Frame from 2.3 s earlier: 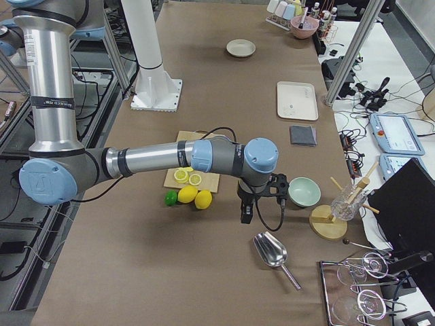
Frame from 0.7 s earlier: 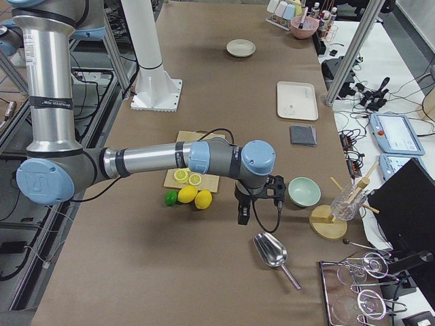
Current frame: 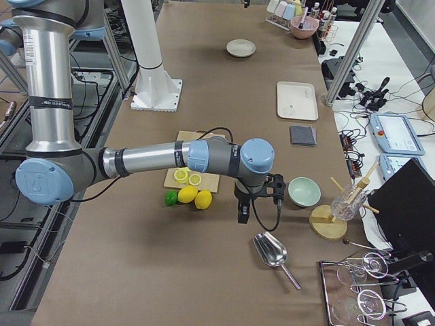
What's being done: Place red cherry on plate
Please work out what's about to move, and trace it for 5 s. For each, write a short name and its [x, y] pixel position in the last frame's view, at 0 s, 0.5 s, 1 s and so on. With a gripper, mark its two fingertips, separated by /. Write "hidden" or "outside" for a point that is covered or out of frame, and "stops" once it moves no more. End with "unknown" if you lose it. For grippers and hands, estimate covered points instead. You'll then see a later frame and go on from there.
robot's left gripper: [247, 7]/[245, 9] [246, 17]/[244, 18] [247, 26]/[245, 28] [247, 32]/[245, 34] [245, 36]/[243, 38] [245, 38]/[243, 40] [244, 41]/[242, 43] [243, 44]/[242, 45] [242, 45]/[242, 45] [243, 43]/[243, 43] [248, 40]/[248, 40]

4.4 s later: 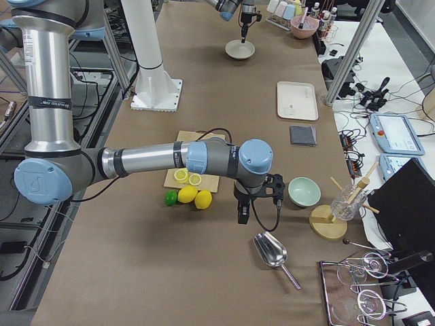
cream round plate: [240, 50] [245, 47] [247, 50] [245, 65] [243, 80] [241, 90] stops
robot's left gripper: [243, 44]/[243, 44] [247, 40]/[247, 40] [248, 46]/[248, 46] [242, 65]/[242, 65] [242, 76]/[242, 77] [241, 81]/[241, 82] [240, 85]/[240, 86] [241, 79]/[241, 84] [248, 63]/[249, 66] [256, 38]/[258, 40] [260, 18]/[261, 20]
robot's right gripper: [242, 195]/[241, 219] [242, 194]/[241, 218] [242, 192]/[242, 217] [242, 192]/[241, 216] [242, 192]/[241, 216] [241, 193]/[240, 217] [241, 193]/[240, 217] [241, 192]/[240, 217] [241, 191]/[240, 216] [243, 189]/[242, 213] [239, 184]/[238, 209]

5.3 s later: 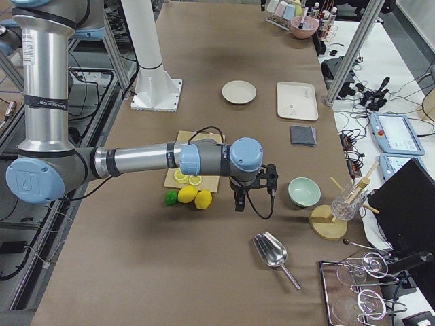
robot's left gripper: [262, 9]/[262, 12] [262, 1]/[262, 5] outside/[262, 4] outside/[262, 4] outside/[262, 4] stops
robot's right gripper: [239, 181]/[239, 205] [240, 160]/[241, 181] [231, 137]/[232, 154] [220, 124]/[220, 138] [212, 129]/[210, 143] [208, 135]/[206, 149] [207, 138]/[204, 151] [206, 141]/[203, 154] [204, 144]/[202, 154] [204, 145]/[202, 154] [203, 148]/[202, 151]

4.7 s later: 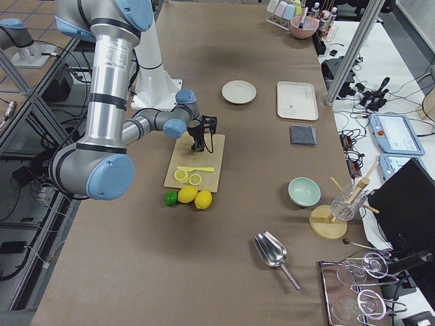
pair of dark red cherries: [197, 149] [204, 140] [211, 131] [223, 111] [237, 85] [238, 85] [239, 85] [234, 90] [230, 94] stops
robot's left gripper: outside/[259, 3] outside/[258, 3] outside/[258, 3] outside/[257, 2] outside/[254, 2] outside/[252, 2] outside/[251, 2] outside/[251, 2] stops
robot's right gripper: [203, 147]/[202, 152] [204, 146]/[203, 149] [212, 136]/[212, 139] [232, 106]/[231, 108] [242, 86]/[241, 88] [244, 81]/[244, 83] [243, 85]/[244, 87] [236, 92]/[236, 94] [234, 96]/[234, 97] [235, 92]/[235, 97] [239, 78]/[239, 87]

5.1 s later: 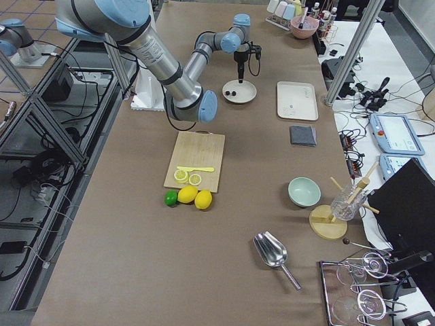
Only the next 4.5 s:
robot's right gripper: [240, 74]/[241, 84] [246, 78]/[246, 89] [256, 105]/[257, 119] [256, 151]/[257, 169] [257, 182]/[260, 205] [259, 197]/[262, 223] [259, 204]/[262, 231] [259, 210]/[260, 238] [257, 215]/[257, 243] [260, 226]/[260, 254]

